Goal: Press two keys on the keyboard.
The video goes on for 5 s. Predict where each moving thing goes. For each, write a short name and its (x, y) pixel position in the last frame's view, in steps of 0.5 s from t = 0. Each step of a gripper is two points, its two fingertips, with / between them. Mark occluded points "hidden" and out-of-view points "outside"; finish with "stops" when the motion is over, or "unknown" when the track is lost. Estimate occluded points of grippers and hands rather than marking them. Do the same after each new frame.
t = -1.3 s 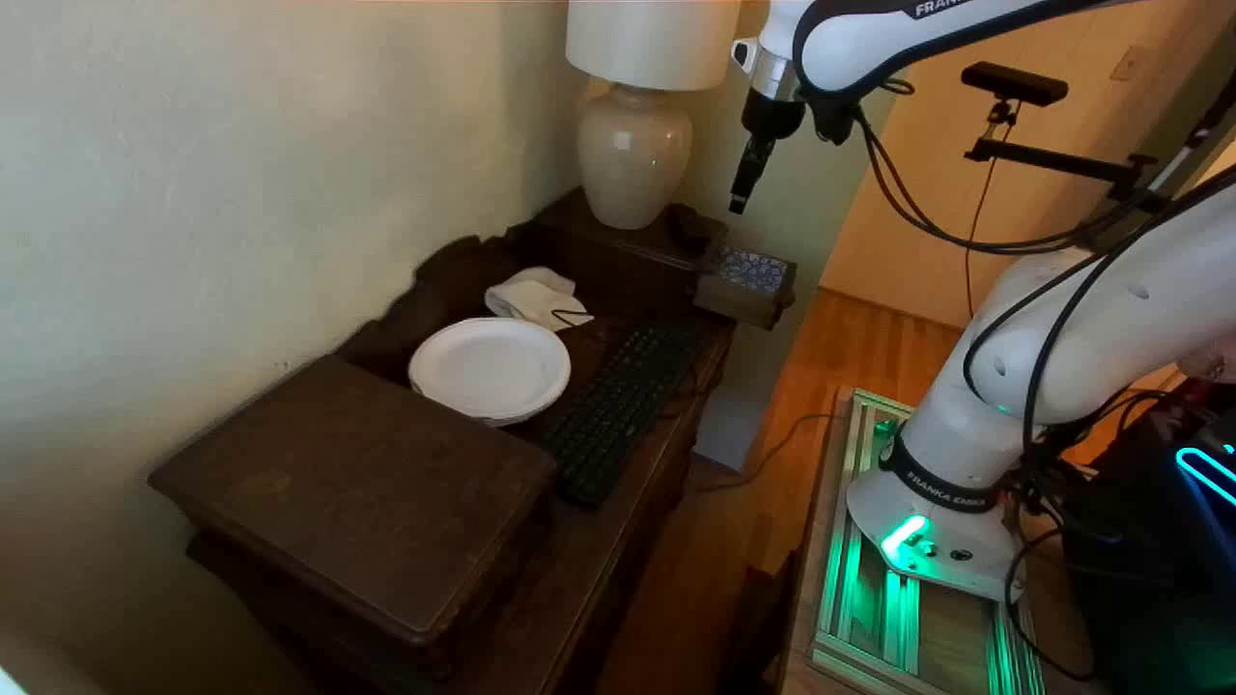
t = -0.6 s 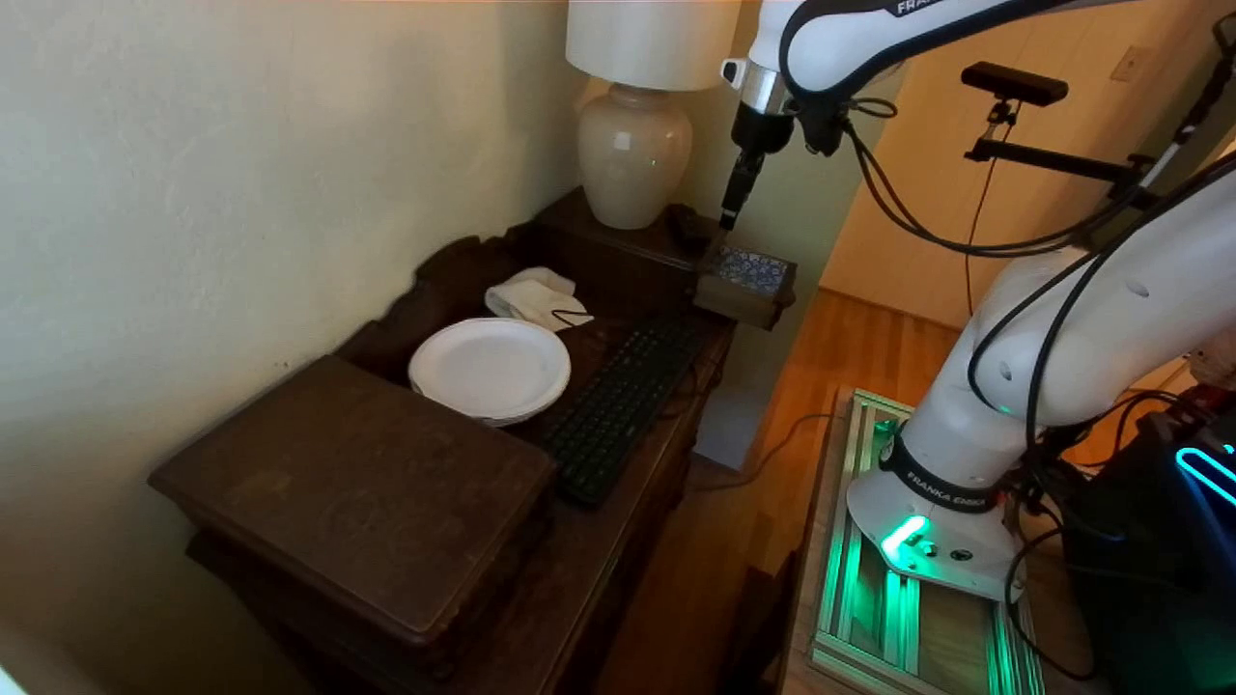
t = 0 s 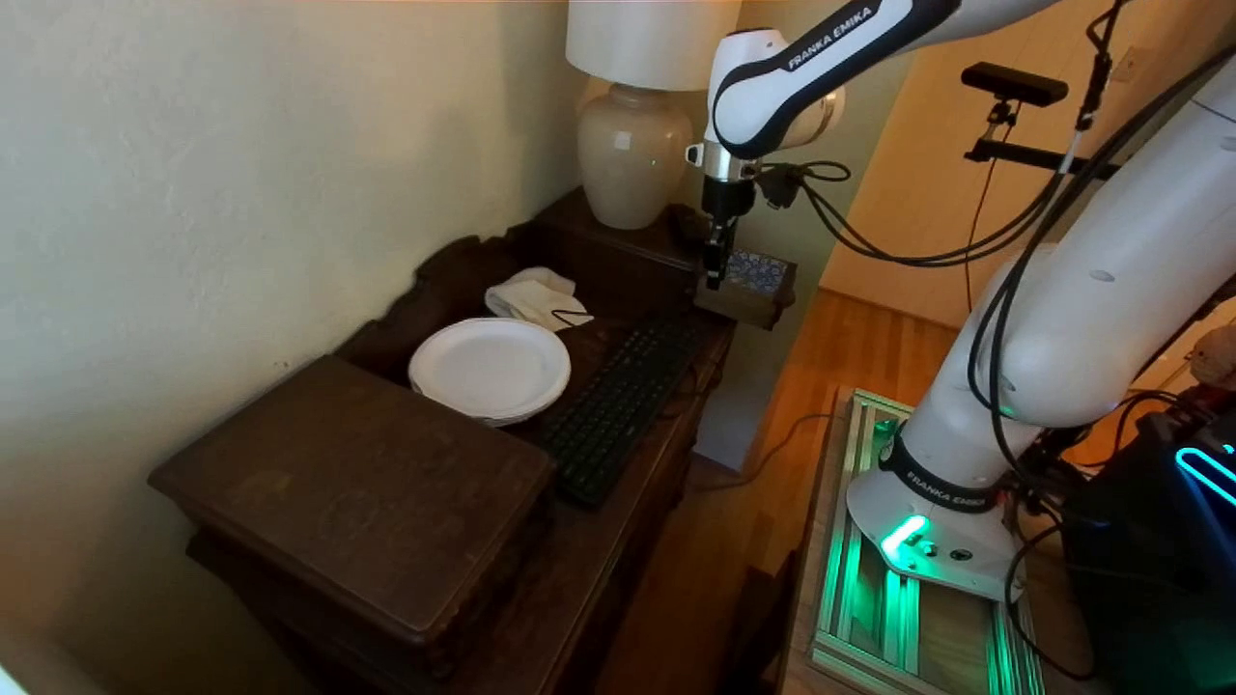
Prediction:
gripper: (720, 277)/(715, 287) (706, 301)/(706, 301) (703, 313)/(703, 313) (701, 320)/(701, 321) (696, 327)/(696, 328) (696, 332)/(696, 333) (696, 336)/(695, 336) (693, 327)/(693, 328) (697, 303)/(696, 304) (701, 293)/(701, 293) (707, 302)/(707, 302)

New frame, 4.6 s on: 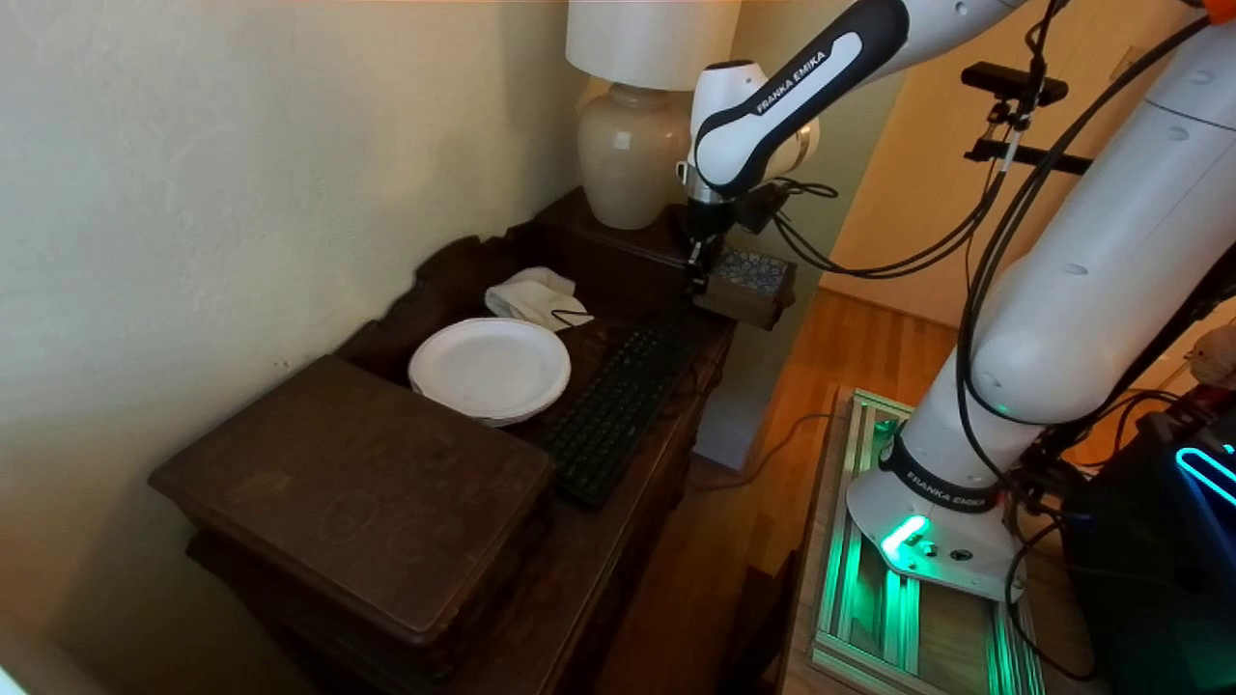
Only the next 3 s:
gripper: (702, 291)/(701, 291) (707, 304)/(707, 304) (702, 315)/(702, 316) (699, 329)/(699, 330) (697, 331)/(696, 332) (696, 316)/(696, 316) (701, 278)/(698, 283)

